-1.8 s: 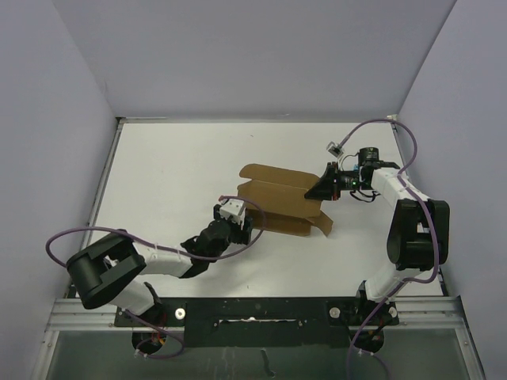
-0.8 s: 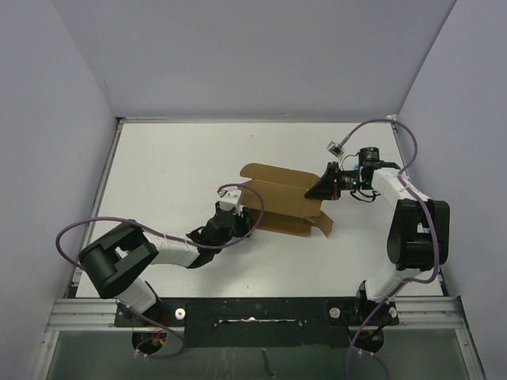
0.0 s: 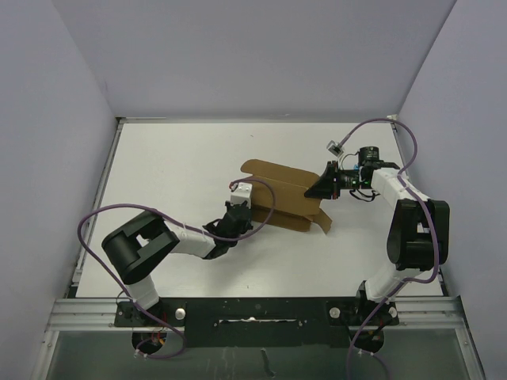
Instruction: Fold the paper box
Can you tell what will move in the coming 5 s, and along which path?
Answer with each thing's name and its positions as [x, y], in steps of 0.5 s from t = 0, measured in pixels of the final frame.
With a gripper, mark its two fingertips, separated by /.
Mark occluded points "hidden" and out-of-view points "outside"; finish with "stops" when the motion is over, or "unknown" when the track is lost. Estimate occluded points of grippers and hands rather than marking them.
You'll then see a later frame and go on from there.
brown cardboard box: [284, 196] [284, 196] [285, 199] [282, 208] [276, 216] [272, 222] stops
robot's left gripper: [245, 209]/[248, 209] [239, 207]/[248, 209] [223, 205]/[249, 214] [208, 207]/[230, 211] [211, 209]/[229, 208] [205, 192]/[224, 190] [218, 180]/[231, 188] [221, 187]/[233, 196] [222, 186]/[234, 196] [230, 191]/[237, 198] [238, 198]/[239, 198]
robot's right gripper: [305, 194]/[305, 193] [305, 194]/[305, 193] [309, 190]/[309, 190] [307, 191]/[308, 190] [295, 200]/[296, 199] [291, 203]/[291, 203] [291, 206]/[291, 205] stops

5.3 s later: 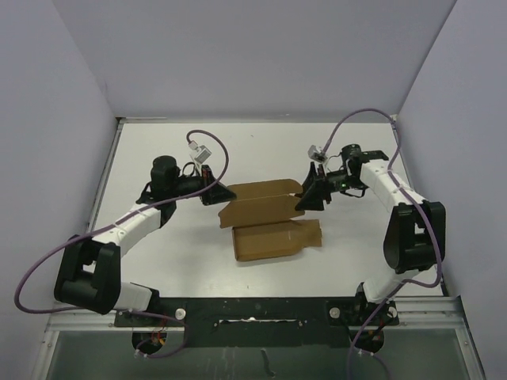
brown cardboard box: [268, 220] [261, 211] stops
robot's right gripper: [295, 208]/[294, 198] [305, 208]/[306, 206] [300, 200]/[301, 199] [298, 199]/[299, 198] [292, 205]/[292, 203] [294, 204]/[295, 202] [284, 208]/[285, 207] [279, 214]/[279, 212] [276, 214]/[277, 213] [280, 207]/[280, 204] [295, 200]/[297, 196]

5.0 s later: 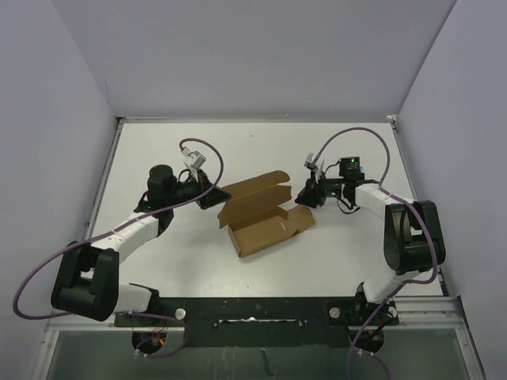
brown cardboard box: [261, 214] [263, 207] [261, 203] [262, 208] [263, 210] stops
robot's right gripper: [296, 200]/[298, 196] [299, 199]/[302, 194] [302, 198]/[305, 183] [301, 203]/[304, 183] [302, 206]/[304, 183] [304, 207]/[306, 183] [304, 206]/[306, 182] [304, 206]/[306, 182] [308, 202]/[311, 178] [309, 197]/[311, 175] [298, 195]/[300, 180]

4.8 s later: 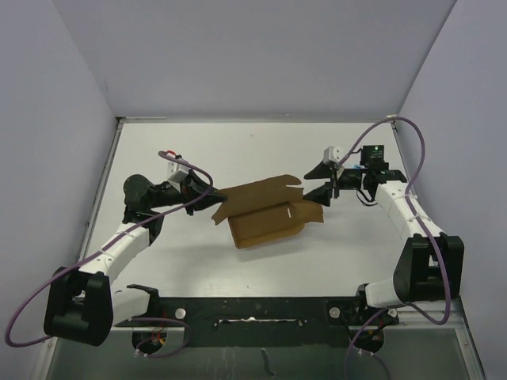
robot's left gripper: [227, 195]/[227, 197] [227, 196]/[227, 198] [226, 196]/[226, 198] [223, 195]/[223, 196] [223, 197]/[223, 198] [223, 193]/[223, 194] [224, 192]/[223, 194] [222, 186]/[222, 194] [221, 187]/[223, 207] [227, 195]/[230, 209] [230, 201]/[230, 202]
robot's right gripper: [302, 196]/[304, 178] [292, 206]/[291, 190] [292, 211]/[292, 189] [299, 206]/[298, 184] [289, 207]/[287, 191] [283, 211]/[281, 198] [280, 209]/[279, 205] stops

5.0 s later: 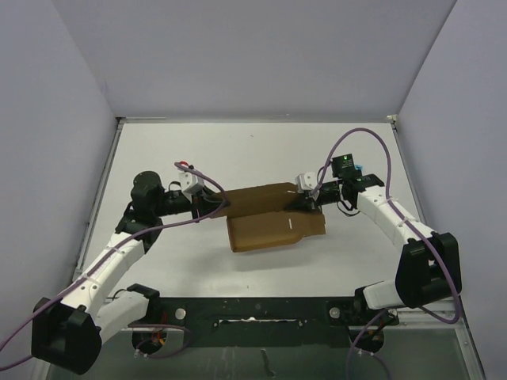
brown cardboard box: [269, 217] [259, 213] [249, 215] [248, 215] [248, 215] [247, 214] [249, 212] [257, 209] [257, 203] [258, 197] [258, 197]
robot's left gripper: [230, 201]/[230, 202] [226, 201]/[227, 203] [222, 203]/[223, 204] [222, 202]/[223, 203] [224, 203]/[224, 204] [224, 203]/[225, 204] [226, 202]/[227, 203] [229, 201]/[230, 202] [230, 199]/[230, 201] [233, 189]/[234, 190] [234, 189]/[234, 190]
robot's right gripper: [283, 208]/[283, 205] [309, 202]/[311, 181] [295, 238]/[293, 224] [290, 237]/[288, 223] [281, 238]/[280, 226] [278, 235]/[278, 233] [290, 230]/[288, 214] [302, 211]/[312, 199] [299, 200]/[300, 199] [294, 199]/[295, 197] [292, 206]/[296, 200]

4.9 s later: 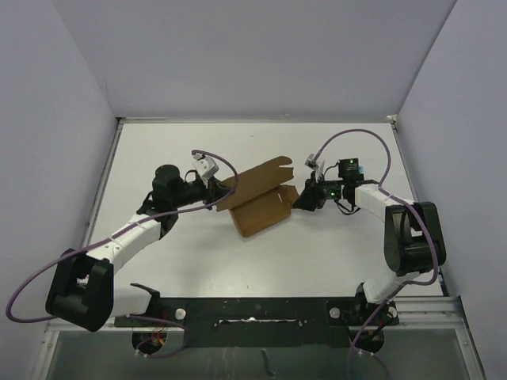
robot's right gripper: [293, 205]/[296, 201] [300, 201]/[305, 191] [321, 184]/[323, 183] [315, 196]/[316, 195] [307, 199]/[308, 198] [304, 200]/[305, 199] [303, 201]/[304, 199] [301, 201]/[303, 200] [302, 199]/[303, 198] [306, 195]/[308, 194] [294, 202]/[296, 198]

